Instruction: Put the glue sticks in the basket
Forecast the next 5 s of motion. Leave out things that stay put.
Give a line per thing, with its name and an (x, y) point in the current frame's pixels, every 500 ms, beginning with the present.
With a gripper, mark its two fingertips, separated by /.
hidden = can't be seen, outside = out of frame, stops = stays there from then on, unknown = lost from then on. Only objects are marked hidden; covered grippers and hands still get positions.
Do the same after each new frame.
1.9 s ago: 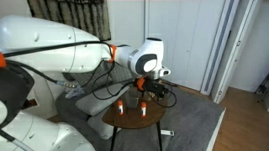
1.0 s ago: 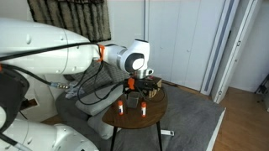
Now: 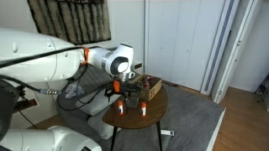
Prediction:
white glue stick with orange cap: (121, 108) (121, 108) (121, 108) (121, 108) (121, 108) (121, 107) (122, 106) (127, 95) (128, 90) (130, 87) (131, 92)
gripper: (124, 103)/(110, 102) (122, 100)/(109, 99) (124, 100)/(111, 100) (124, 101)/(112, 101) (125, 101)/(113, 101) (124, 103)/(116, 104) (124, 101)/(120, 102) (129, 90)/(124, 91) (129, 80)/(125, 81) (131, 82)/(127, 83) (132, 88)/(129, 89)

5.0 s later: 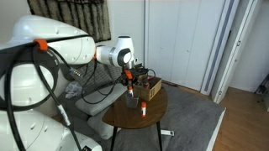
white glue stick with orange cap: (131, 92) (134, 101) (134, 102) (134, 102) (134, 102) hidden hidden hidden hidden hidden (134, 102)
white glue stick with orange cap: (144, 109) (144, 109) (144, 109) (144, 109) (144, 109) (144, 109) (143, 110) (142, 110) (141, 105) (139, 94) (137, 85)
gripper: (132, 88)/(129, 89) (136, 87)/(128, 89) (147, 82)/(134, 86) (151, 90)/(139, 94) (149, 100)/(137, 104) (147, 105)/(136, 109) (145, 107)/(137, 110) (143, 108)/(140, 109) (143, 105)/(140, 106) (142, 88)/(139, 90) (138, 81)/(135, 83)

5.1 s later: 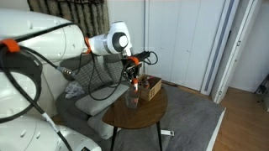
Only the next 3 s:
white glue stick with orange cap: (136, 85) (133, 89) (131, 92) (130, 96) (130, 100) stops
gripper: (136, 81)/(133, 84) (134, 86)/(130, 88) (132, 89)/(129, 90) (131, 91)/(127, 92) (133, 86)/(125, 90) (135, 81)/(124, 85) (135, 79)/(121, 81)

